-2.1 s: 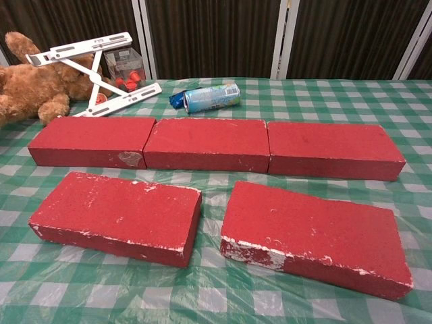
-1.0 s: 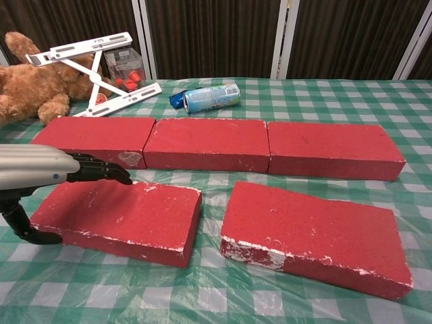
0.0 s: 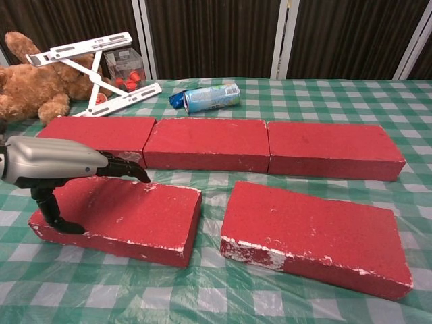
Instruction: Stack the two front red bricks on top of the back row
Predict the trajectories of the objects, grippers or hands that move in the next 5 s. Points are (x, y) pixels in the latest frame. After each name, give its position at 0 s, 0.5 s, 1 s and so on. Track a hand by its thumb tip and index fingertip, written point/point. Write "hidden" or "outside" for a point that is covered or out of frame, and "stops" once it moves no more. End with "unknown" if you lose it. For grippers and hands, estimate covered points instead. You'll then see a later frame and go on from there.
red brick with chipped edges: (118, 218) (118, 218) (118, 220) (121, 216) (120, 214) (120, 215) (110, 198) (106, 151) (134, 115) (153, 119) (157, 123)
left robot hand: (84, 231)/(150, 182) (83, 235)/(149, 188) (83, 237)/(151, 190) (87, 233)/(154, 186) (90, 234)/(156, 184) (92, 236)/(158, 183) (84, 223)/(148, 166) (85, 179)/(138, 118) (119, 140)/(157, 84) (140, 140)/(175, 90) (144, 144)/(180, 95)

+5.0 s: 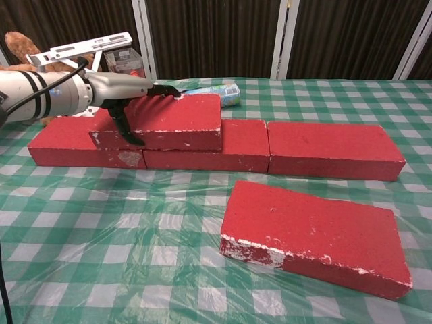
red brick with large white patch: (315, 238) (315, 238) (315, 238) (315, 238) (315, 238) (315, 238) (315, 238) (315, 238) (316, 237) (321, 221) (330, 160)
left robot hand: (144, 144)/(180, 95) (142, 146)/(179, 99) (144, 145)/(182, 99) (143, 143)/(179, 100) (141, 140)/(178, 100) (110, 145)/(151, 97) outside outside outside outside outside
right robot hand: outside outside outside outside outside outside (414, 269)/(361, 163) (364, 272)/(325, 177) (315, 275)/(292, 190) (321, 257)/(300, 173) (333, 194)/(309, 115)

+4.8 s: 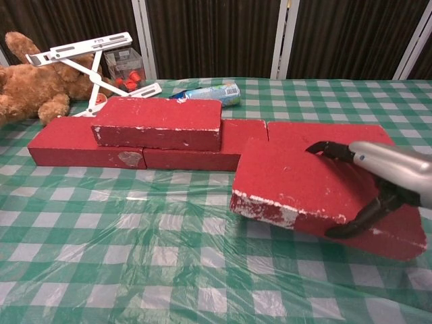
red brick with large white patch: (326, 198) (335, 103) (328, 80) (305, 109) (297, 119) (295, 123) (290, 125) (291, 127) stops
right robot hand: (326, 234)/(306, 151) (344, 134)/(313, 62) (334, 103)/(311, 48) (313, 131)/(282, 81) (306, 140)/(274, 92) (302, 143)/(272, 96) (297, 146)/(269, 97) (297, 149)/(270, 99) (294, 147)/(270, 99) (296, 148)/(271, 101) (309, 138)/(286, 88)

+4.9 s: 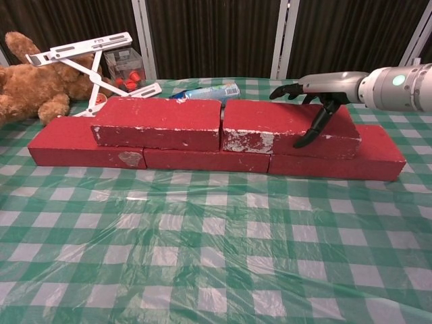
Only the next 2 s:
red brick with chipped edges: (158, 124) (158, 124) (158, 124) (153, 124) (149, 125)
red brick with large white patch: (290, 129) (290, 129) (290, 129) (283, 129) (278, 130)
right robot hand: (294, 145)/(270, 98) (371, 109)/(348, 49) (410, 140)/(386, 104) (383, 151)/(360, 111) (360, 159)/(340, 117)

